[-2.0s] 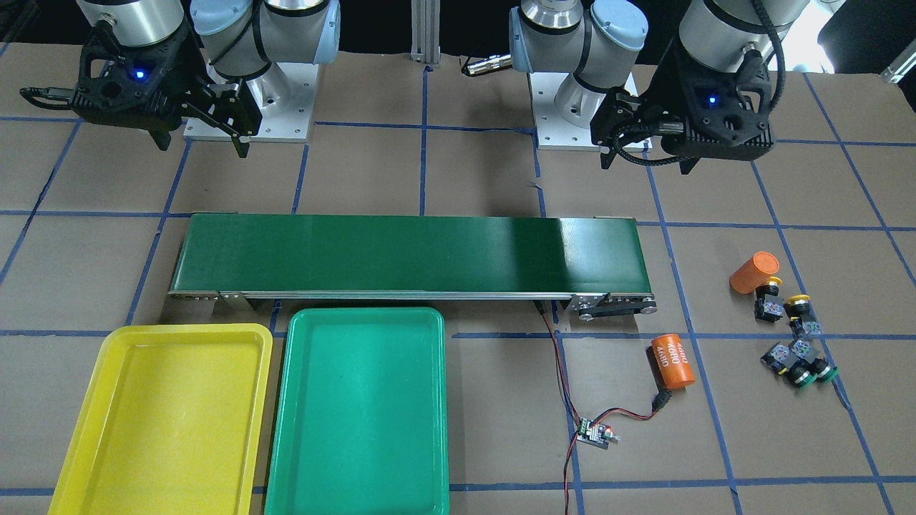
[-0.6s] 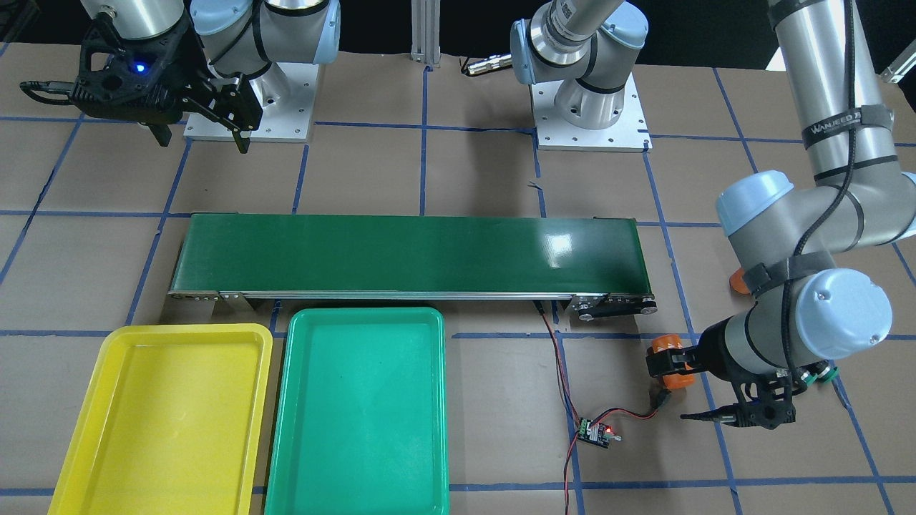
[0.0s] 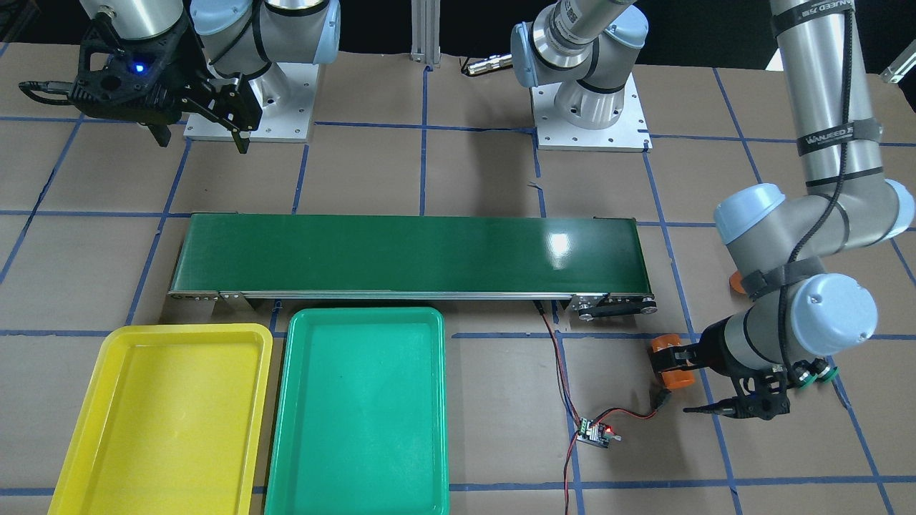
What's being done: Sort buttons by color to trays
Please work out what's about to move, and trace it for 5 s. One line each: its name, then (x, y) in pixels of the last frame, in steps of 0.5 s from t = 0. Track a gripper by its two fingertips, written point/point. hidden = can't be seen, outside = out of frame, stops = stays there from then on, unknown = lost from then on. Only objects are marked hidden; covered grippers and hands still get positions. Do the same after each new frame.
orange cylinder with white lettering: (673, 360) (682, 359) (690, 357) (643, 307) (607, 274) (592, 262) (579, 255) (570, 255) (560, 255) (550, 255) (542, 255)
robot's left gripper: (693, 363)/(646, 369) (682, 365)/(656, 368) (702, 356)/(674, 355) (661, 309)/(634, 294) (606, 263)/(589, 241) (596, 261)/(578, 234) (637, 262)/(600, 224) (764, 274)/(713, 249) (841, 331)/(788, 316) (836, 369)/(787, 341) (823, 379)/(777, 346)

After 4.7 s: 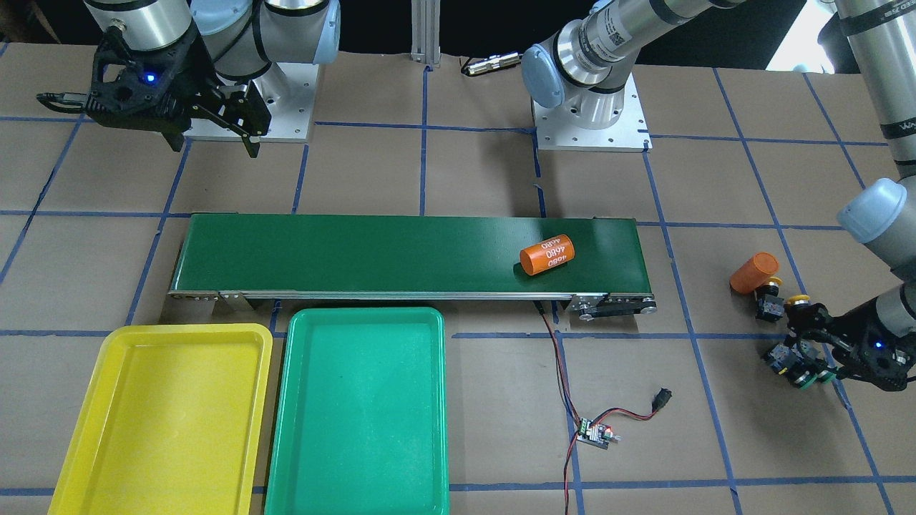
orange cylinder with white lettering: (547, 255) (539, 255) (531, 255) (523, 255) (512, 254) (500, 254) (488, 253) (478, 253) (467, 253) (456, 253) (445, 253)
green push button: (786, 363) (786, 363) (786, 363) (786, 363) (725, 332) (655, 295) (588, 260) (576, 260) (564, 260) (551, 259) (541, 259)
robot's left gripper: (832, 374)/(784, 344) (816, 380)/(771, 346) (805, 381)/(762, 345) (798, 382)/(761, 353) (764, 363)/(721, 343) (703, 293)/(663, 287) (613, 261)/(574, 260) (619, 260)/(570, 260) (762, 316)/(708, 313) (842, 368)/(788, 344) (842, 379)/(794, 347)

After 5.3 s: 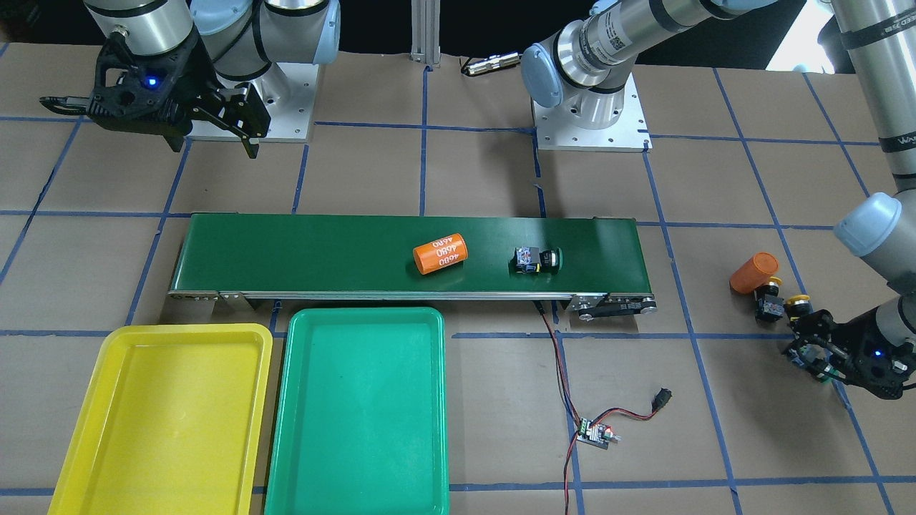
orange cylinder with white lettering: (439, 253) (430, 253) (420, 253) (410, 253) (399, 253) (388, 253) (379, 253) (369, 253) (359, 253) (349, 253) (340, 253)
green push button: (537, 259) (527, 259) (518, 260) (508, 260) (496, 260) (485, 260) (476, 260) (466, 260) (457, 260) (447, 260) (440, 260)
green push button: (811, 362) (807, 356) (802, 350) (778, 336) (649, 282) (571, 256) (555, 262) (545, 262) (536, 262) (526, 262) (518, 262)
robot's left gripper: (838, 380)/(791, 348) (822, 373)/(778, 341) (817, 367)/(778, 342) (765, 330)/(722, 315) (636, 266)/(594, 262) (585, 251)/(545, 249) (615, 262)/(564, 261) (753, 275)/(704, 272) (805, 272)/(760, 265) (784, 273)/(742, 266) (775, 273)/(739, 266)

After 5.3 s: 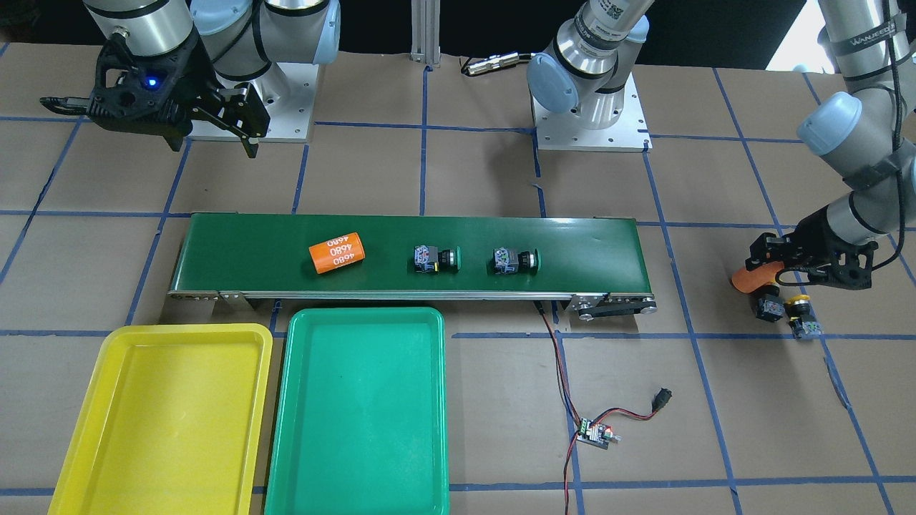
orange cylinder with white lettering: (336, 253) (328, 253) (319, 253) (310, 253) (299, 253) (287, 252) (275, 252) (265, 252) (256, 252) (246, 252) (237, 252)
plain orange cylinder: (757, 275) (705, 269) (654, 263) (602, 257) (585, 254) (572, 253) (560, 251) (550, 250) (541, 250) (531, 250) (522, 250)
green push button: (437, 259) (428, 259) (419, 259) (410, 259) (400, 259) (389, 259) (378, 259) (368, 259) (359, 259) (350, 258) (340, 257)
green push button: (515, 262) (507, 262) (498, 262) (489, 262) (479, 261) (468, 261) (458, 260) (448, 260) (439, 260) (430, 260) (422, 260)
yellow push button: (803, 316) (803, 316) (803, 316) (803, 316) (803, 316) (803, 316) (803, 316) (803, 316) (803, 312) (804, 299) (800, 285)
robot's left gripper: (767, 270)/(744, 266) (726, 255)/(701, 250) (630, 249)/(604, 247) (604, 247)/(576, 245) (627, 242)/(578, 239) (729, 267)/(679, 268) (822, 306)/(774, 302) (841, 322)/(796, 318) (831, 330)/(789, 327) (816, 331)/(795, 329) (801, 303)/(781, 300)
robot's right gripper: (251, 153)/(182, 147) (252, 153)/(183, 146) (254, 150)/(186, 144) (254, 149)/(186, 143) (254, 149)/(187, 142) (255, 147)/(187, 141) (251, 155)/(183, 147) (236, 179)/(182, 152) (239, 215)/(216, 170) (288, 231)/(275, 184) (307, 256)/(294, 209)

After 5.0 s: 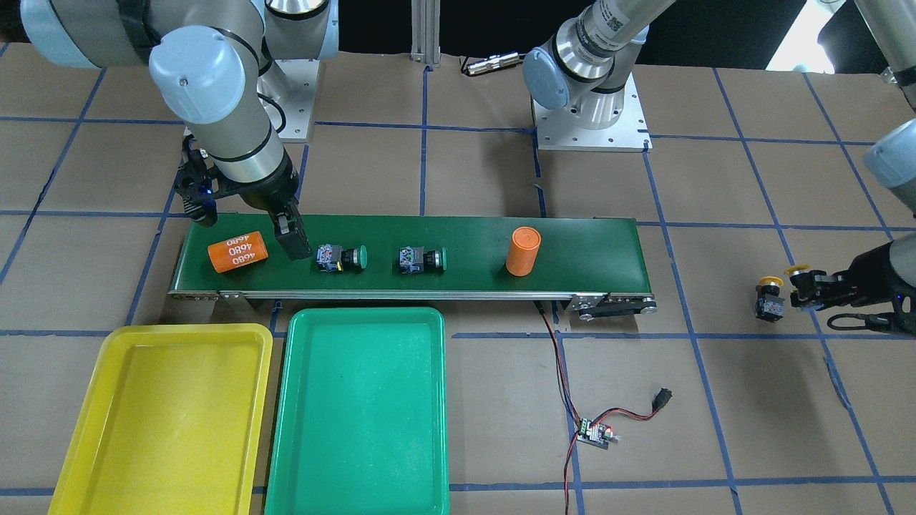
orange cylinder with white lettering: (238, 252) (230, 252) (218, 252) (205, 253) (194, 255) (182, 257) (166, 261) (149, 265) (131, 275) (111, 291) (103, 296)
plain orange cylinder: (522, 250) (516, 250) (505, 250) (494, 250) (485, 250) (477, 250) (468, 250) (460, 250) (451, 250) (441, 250) (431, 250)
green push button: (341, 257) (334, 257) (326, 259) (317, 262) (313, 288) (310, 319) (313, 351) (316, 384) (318, 396) stops
green push button: (422, 260) (415, 260) (404, 260) (392, 260) (384, 260) (376, 260) (367, 260) (358, 259) (350, 259) (341, 259) (332, 263)
yellow push button: (804, 286) (740, 265) (670, 253) (599, 243) (582, 242) (574, 243) (566, 243) (558, 243) (550, 243) (541, 243) (532, 243)
yellow push button: (770, 299) (770, 299) (770, 299) (770, 299) (770, 299) (770, 299) (770, 299) (770, 299) (742, 288) (697, 271) (658, 262)
robot's left gripper: (804, 305)/(784, 302) (692, 271)/(670, 269) (623, 249)/(601, 247) (619, 258)/(587, 255) (674, 274)/(621, 270) (776, 287)/(726, 277) (798, 308)/(751, 292) (792, 322)/(751, 306) (766, 309)/(746, 303) (706, 288)/(683, 286) (630, 267)/(607, 266)
robot's right gripper: (306, 254)/(293, 207) (312, 283)/(302, 238) (312, 287)/(302, 243) (310, 281)/(301, 247) (304, 283)/(299, 262) (301, 339)/(295, 317) (310, 374)/(302, 346) (304, 370)/(291, 321) (298, 300)/(286, 254) (309, 273)/(298, 229) (313, 276)/(302, 232)

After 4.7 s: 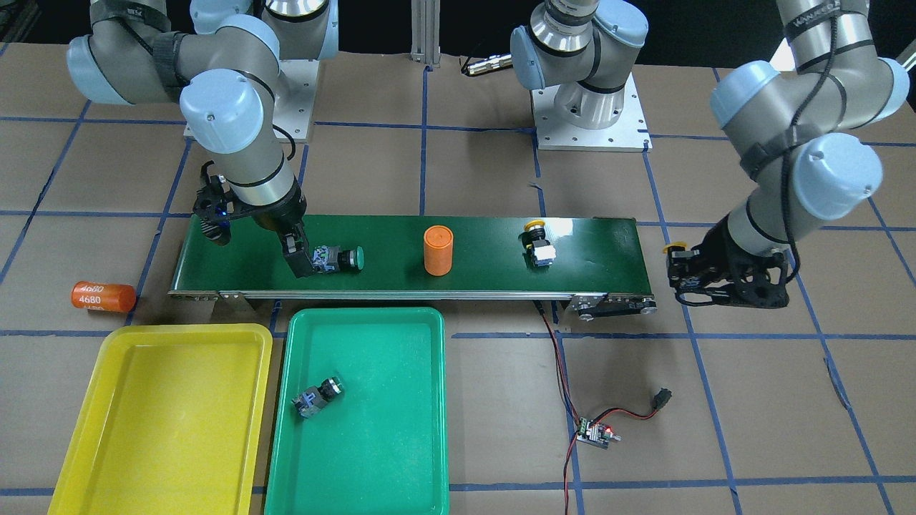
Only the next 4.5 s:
plain orange cylinder: (438, 250) (427, 250) (417, 249) (406, 249) (396, 249) (385, 249) (375, 249) (365, 249) (354, 249) (343, 249)
green push button: (338, 259) (329, 265) (321, 271) (314, 282) (321, 321) (327, 359) (328, 368) stops
yellow push button: (538, 243) (528, 243) (518, 243) (508, 243) (499, 243) (489, 243) (481, 243) (470, 243) (460, 243) (450, 243)
yellow push button: (680, 265) (646, 261) (611, 258) (581, 255) (572, 255) (563, 255) (554, 255) (544, 254) (535, 253) (525, 253)
robot's left gripper: (673, 280)/(650, 278) (618, 264)/(596, 264) (637, 266)/(590, 267) (675, 232)/(612, 230) (678, 192)/(608, 187) (680, 163)/(610, 159) stops
robot's right gripper: (311, 272)/(300, 229) (315, 277)/(303, 234) (314, 273)/(307, 249) (309, 295)/(301, 275) (317, 352)/(309, 330) (326, 373)/(315, 346) (321, 373)/(303, 325) (301, 313)/(283, 264) (295, 221)/(253, 186) (298, 176)/(233, 164)

